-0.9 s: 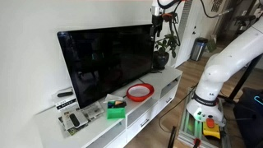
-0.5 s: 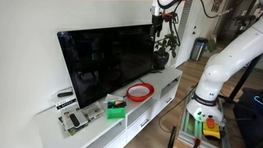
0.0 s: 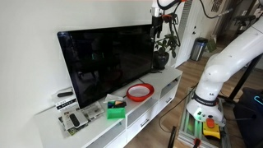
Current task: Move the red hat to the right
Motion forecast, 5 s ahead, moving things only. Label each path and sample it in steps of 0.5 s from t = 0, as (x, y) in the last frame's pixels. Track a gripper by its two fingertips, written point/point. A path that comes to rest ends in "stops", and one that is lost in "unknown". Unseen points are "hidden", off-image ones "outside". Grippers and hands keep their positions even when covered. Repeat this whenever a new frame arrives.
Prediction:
red hat with white lining: (140, 92) (140, 92) (140, 92) (140, 92) (140, 92) (140, 92) (140, 92) (140, 92) (140, 91) (147, 86) (156, 81)
gripper: (158, 37)/(153, 41) (159, 52)/(155, 55) (158, 66)/(154, 67) (157, 74)/(153, 74) (156, 76)/(152, 76) (153, 79)/(149, 78) (149, 84)/(144, 83) (146, 86)/(143, 85) (145, 84)/(145, 83) (150, 80)/(149, 80) (159, 71)/(159, 71)

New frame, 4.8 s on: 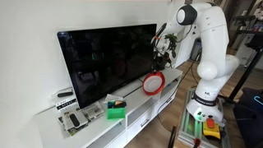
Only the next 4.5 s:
red hat with white lining: (154, 83) (159, 78) (163, 73) (162, 72) (161, 71) (160, 72) (159, 73) (162, 74) stops
gripper: (155, 74)/(155, 74) (165, 68)/(165, 68) (167, 64)/(167, 64) (168, 64)/(168, 64) (167, 65)/(166, 65) (165, 68)/(165, 68) (168, 71)/(165, 69) (173, 65)/(166, 62) (169, 60)/(162, 58) (164, 59)/(158, 59)

